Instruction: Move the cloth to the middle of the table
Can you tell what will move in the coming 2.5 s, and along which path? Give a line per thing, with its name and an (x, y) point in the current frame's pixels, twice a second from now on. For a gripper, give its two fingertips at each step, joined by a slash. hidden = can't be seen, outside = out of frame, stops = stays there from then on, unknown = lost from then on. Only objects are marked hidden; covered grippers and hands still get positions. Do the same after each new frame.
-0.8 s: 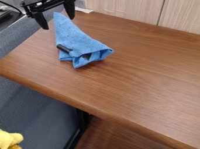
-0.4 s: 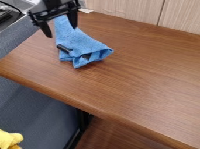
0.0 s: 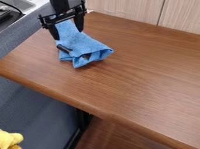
blue cloth: (77, 45) (77, 46) (78, 47) (95, 58) (111, 70) (124, 79)
black robot gripper: (58, 40)/(81, 32) (66, 53)/(83, 44) (69, 57)/(84, 47) (79, 64)/(99, 56) (90, 71)/(114, 65) (99, 76)/(126, 72)

